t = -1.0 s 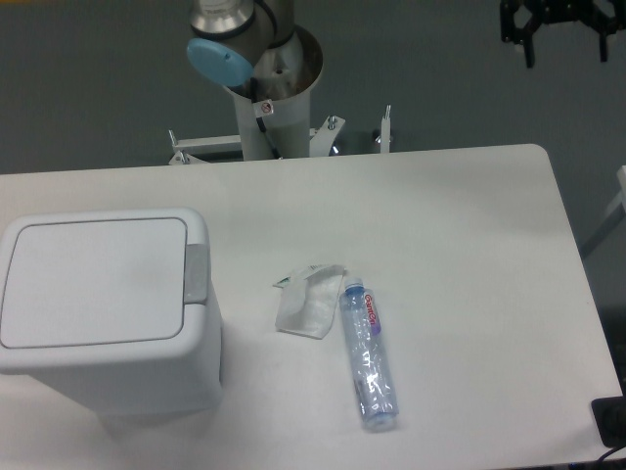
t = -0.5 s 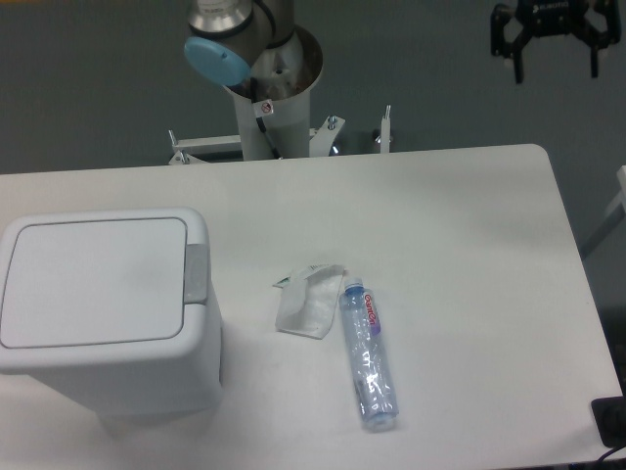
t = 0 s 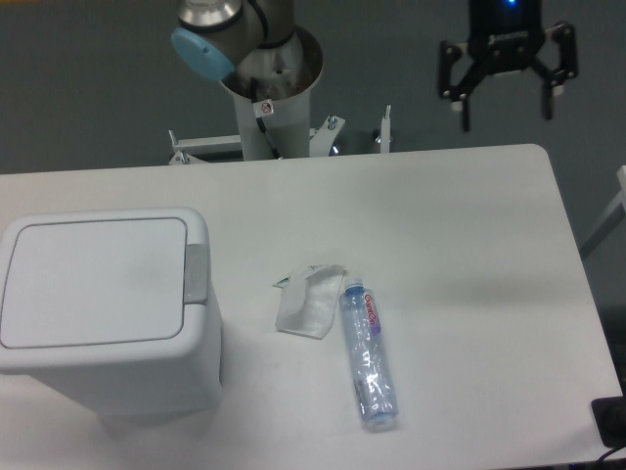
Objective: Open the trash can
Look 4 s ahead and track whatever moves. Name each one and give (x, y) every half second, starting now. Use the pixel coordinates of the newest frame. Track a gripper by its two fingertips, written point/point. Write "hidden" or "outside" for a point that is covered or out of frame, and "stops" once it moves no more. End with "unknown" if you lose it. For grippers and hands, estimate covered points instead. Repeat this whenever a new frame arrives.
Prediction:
white trash can lid: (95, 282) (95, 282) (95, 282) (95, 282) (95, 282) (95, 282) (93, 277) (16, 251) (14, 258)
gripper: (556, 112)/(481, 124) (418, 198)/(348, 202) (307, 264)/(234, 263) (283, 273)/(211, 271) (275, 273)/(204, 271) (273, 276)/(202, 274) (274, 279)/(203, 277) (276, 280)/(204, 278) (440, 219)/(356, 244)

